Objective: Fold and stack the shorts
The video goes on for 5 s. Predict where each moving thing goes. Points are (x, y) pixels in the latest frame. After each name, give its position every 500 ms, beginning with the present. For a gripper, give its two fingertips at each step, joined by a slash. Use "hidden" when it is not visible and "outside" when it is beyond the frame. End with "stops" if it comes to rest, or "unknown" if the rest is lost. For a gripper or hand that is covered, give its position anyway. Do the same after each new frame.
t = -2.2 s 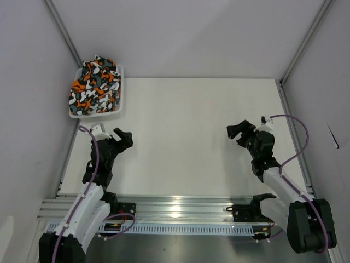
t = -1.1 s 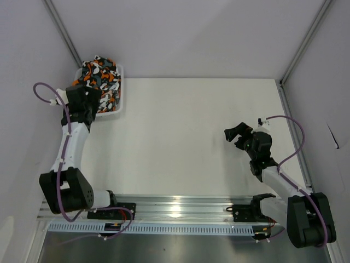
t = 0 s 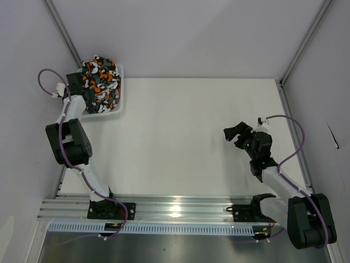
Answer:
orange camouflage shorts: (100, 85) (101, 78) (138, 80) (175, 103) (166, 130) (164, 128) (164, 128) (167, 133) (171, 141) stops
robot's left gripper: (93, 97)/(93, 97) (87, 66)/(87, 66) (125, 30)/(125, 30) (153, 48)/(153, 48) (148, 105)/(155, 89) (134, 97)/(144, 83) (137, 125)/(150, 114) (141, 128)/(157, 120) (173, 142)/(188, 141) (188, 151)/(200, 150) (188, 159)/(200, 155)
robot's right gripper: (225, 129)/(238, 136) (224, 130)/(237, 136) (224, 130)/(237, 136) (225, 129)/(237, 135) (216, 133)/(229, 137) (197, 140)/(206, 142) (184, 159)/(196, 162) (190, 164)/(190, 164) (203, 173)/(203, 173) (206, 173)/(206, 173) (207, 170)/(207, 170)

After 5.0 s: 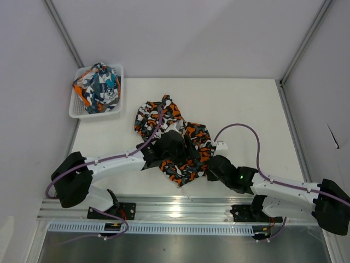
orange camouflage shorts: (174, 141) (174, 141) (174, 141) (174, 141) (174, 141) (174, 142) (170, 144) (162, 145) (158, 144) (158, 144) (156, 132)
robot's left gripper: (188, 159)/(200, 155) (188, 152)/(200, 148) (187, 152)/(198, 148) (190, 152)/(200, 148) (192, 152)/(200, 150) (196, 152)/(196, 152) (173, 117)/(173, 117) (140, 96)/(140, 96) (140, 93)/(140, 93) (139, 92)/(139, 92) (133, 81)/(133, 81)
robot's right gripper: (207, 170)/(207, 170) (207, 170)/(207, 170) (207, 171)/(207, 171) (206, 171)/(206, 171) (207, 170)/(207, 170) (207, 170)/(207, 170) (204, 177)/(204, 177) (184, 195)/(190, 190) (186, 189)/(195, 181) (183, 190)/(188, 185) (190, 166)/(190, 166)

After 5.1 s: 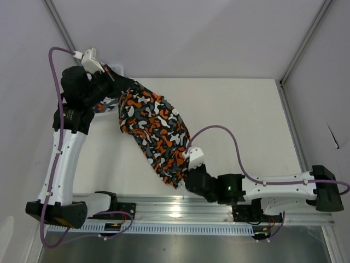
orange camouflage shorts: (155, 130) (158, 145) (158, 145) (158, 145) (157, 146) stops
robot's left gripper: (133, 80)/(133, 80) (128, 86)/(128, 86) (126, 90)/(126, 90) (123, 92)/(123, 92) (123, 94)/(123, 94) stops
robot's right gripper: (186, 168)/(186, 168) (176, 208)/(185, 195) (175, 198)/(184, 189) (162, 197)/(170, 193) (157, 192)/(166, 188) (156, 190)/(164, 187) (153, 191)/(161, 187) (154, 192)/(164, 187) (153, 192)/(161, 190) (152, 193)/(160, 190) (149, 193)/(157, 190)

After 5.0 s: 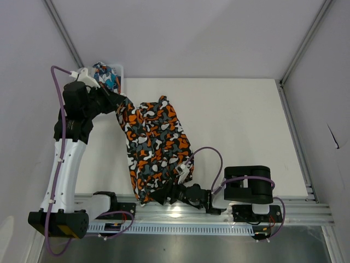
orange camouflage shorts: (155, 147) (155, 147) (155, 147) (157, 144) (160, 145) (160, 147) (159, 149) (159, 147) (164, 142) (171, 139) (171, 139)
robot's left gripper: (123, 97)/(123, 97) (124, 97)/(124, 97) (124, 98)/(124, 98) (118, 99)/(118, 99) (118, 104)/(118, 104) (119, 105)/(119, 105) (119, 107)/(119, 107) (117, 106)/(117, 106) (119, 114)/(119, 114) (120, 118)/(120, 118) (120, 119)/(120, 119)
robot's right gripper: (149, 193)/(157, 190) (147, 191)/(155, 188) (155, 188)/(155, 188) (170, 175)/(170, 175) (174, 173)/(176, 172) (166, 187)/(172, 184) (156, 194)/(165, 188) (158, 184)/(160, 183) (180, 154)/(180, 154) (197, 143)/(197, 143) (196, 145)/(199, 146)

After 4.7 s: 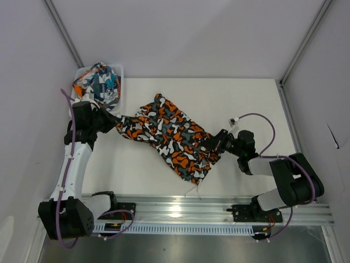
orange camouflage shorts: (172, 138) (171, 139) (171, 140) (170, 141) (170, 139) (183, 139) (188, 119) (193, 103) (196, 119) (198, 138) (200, 149)
robot's left gripper: (120, 120)/(120, 120) (120, 119)/(120, 119) (120, 119)/(120, 119) (120, 119)/(120, 119) (120, 120)/(120, 120) (123, 110)/(123, 110) (112, 84)/(112, 84) (107, 81)/(107, 81) (93, 102)/(93, 102) (125, 116)/(125, 116) (135, 116)/(135, 116)
robot's right gripper: (201, 142)/(201, 142) (193, 149)/(196, 150) (192, 161)/(192, 161) (189, 170)/(189, 171) (194, 154)/(194, 154) (208, 131)/(208, 131) (232, 101)/(232, 101) (250, 78)/(250, 78) (255, 110)/(255, 110) (234, 105)/(234, 105) (229, 107)/(229, 107)

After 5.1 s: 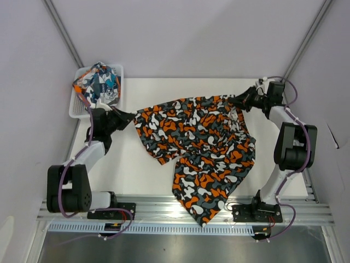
orange camouflage shorts: (200, 148) (204, 143) (206, 140) (198, 142) (190, 143) (185, 145) (183, 147) (176, 156) stops
robot's left gripper: (135, 115)/(135, 115) (130, 109)/(140, 99) (150, 123)/(164, 118) (156, 139)/(172, 135) (145, 130)/(161, 125) (164, 139)/(181, 140) (178, 152)/(195, 156) (175, 146)/(192, 151) (195, 159)/(211, 168) (204, 160)/(218, 168) (208, 162)/(217, 167)
robot's right gripper: (228, 101)/(228, 101) (229, 80)/(233, 92) (233, 106)/(246, 115) (235, 129)/(247, 133) (202, 156)/(210, 156) (206, 140)/(223, 142) (214, 149)/(228, 150) (200, 165)/(214, 165) (218, 144)/(230, 153) (226, 134)/(231, 141) (226, 130)/(227, 132)

